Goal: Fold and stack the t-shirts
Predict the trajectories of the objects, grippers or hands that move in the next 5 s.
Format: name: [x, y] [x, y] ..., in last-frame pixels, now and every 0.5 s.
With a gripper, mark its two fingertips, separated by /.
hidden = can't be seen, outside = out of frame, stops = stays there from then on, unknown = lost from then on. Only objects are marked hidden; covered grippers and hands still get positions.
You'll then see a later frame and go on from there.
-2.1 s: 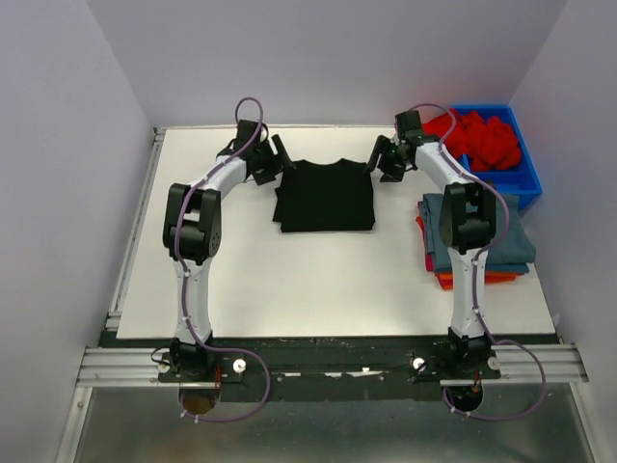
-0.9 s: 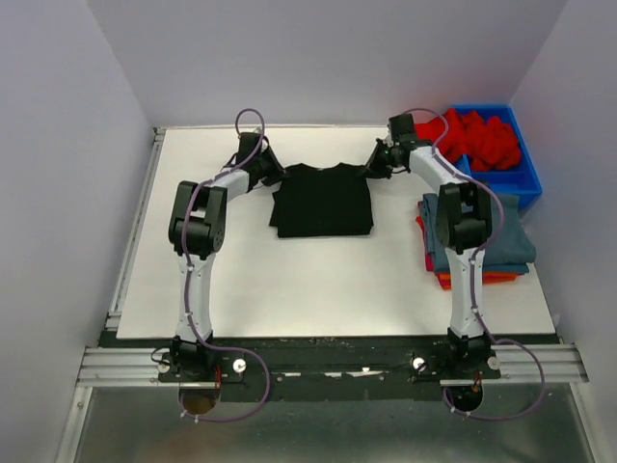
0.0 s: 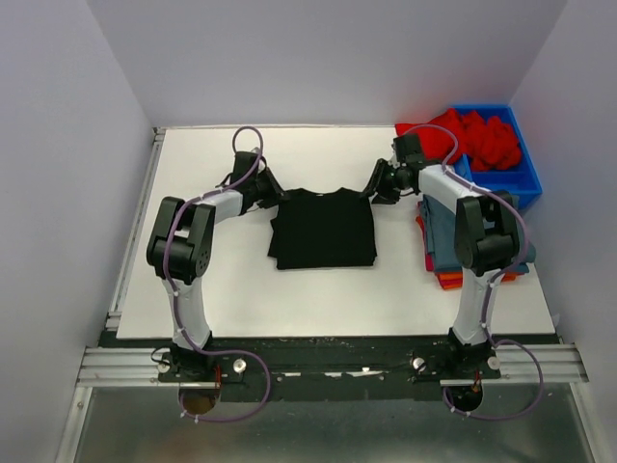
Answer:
black t-shirt: [324, 230] [324, 230] [324, 230] [324, 230] [324, 229] [325, 225] [340, 211] [390, 204] [453, 230] [482, 235] [484, 229]
robot's left gripper: [285, 198]/[287, 197] [279, 197]/[291, 191] [283, 194]/[296, 187] [276, 200]/[291, 192] [284, 197]/[293, 192] [287, 198]/[287, 198] [291, 177]/[291, 177] [336, 176]/[336, 176] [420, 212]/[420, 212] [447, 212]/[447, 212] [455, 205]/[455, 205]
robot's right gripper: [362, 197]/[372, 202] [359, 197]/[369, 202] [351, 194]/[367, 202] [353, 200]/[368, 207] [356, 203]/[364, 207] [360, 200]/[360, 200] [378, 188]/[378, 188] [450, 175]/[450, 175] [526, 200]/[526, 200] [545, 206]/[545, 206] [550, 198]/[550, 198]

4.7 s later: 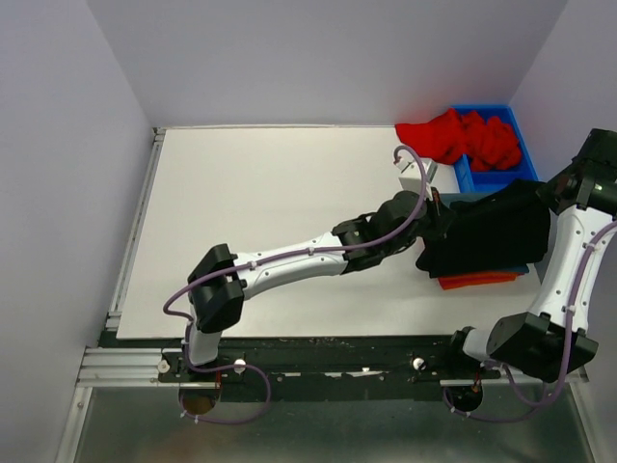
black t-shirt: [487, 231] [481, 226] [476, 221] stops
robot's left gripper: [453, 212]/[453, 212] [451, 197]/[451, 197] [431, 182]/[431, 182] [415, 185]/[433, 183] [438, 166]/[438, 166] [432, 204]/[432, 204] [459, 207]/[459, 207] [475, 243]/[475, 243] [470, 231]/[470, 231] [408, 190]/[408, 190] [358, 197]/[358, 197]
robot's right gripper: [550, 201]/[550, 201] [549, 196]/[549, 196] [526, 186]/[526, 186] [530, 175]/[537, 183] [522, 185]/[522, 185] [510, 204]/[510, 204] [516, 212]/[516, 212] [510, 250]/[510, 250] [524, 219]/[524, 219] [483, 213]/[483, 213] [475, 196]/[481, 203]

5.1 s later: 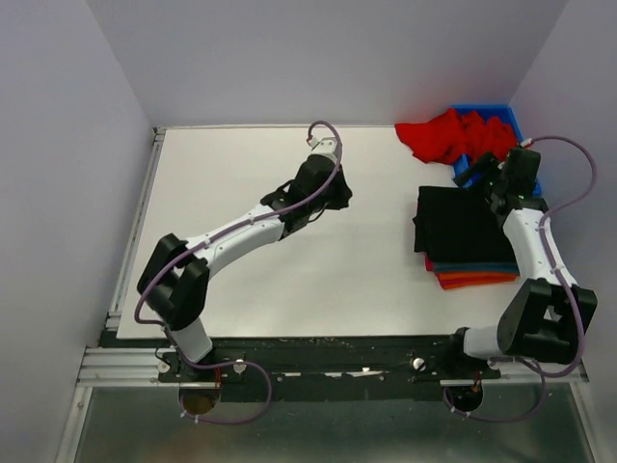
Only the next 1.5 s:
robot's left gripper: [349, 193]/[350, 193] [270, 217]/[300, 217] [250, 234]/[280, 235] [250, 231]/[279, 232]
robot's right gripper: [456, 180]/[475, 197] [386, 198]/[412, 199] [376, 237]/[399, 235] [374, 235]/[397, 234]

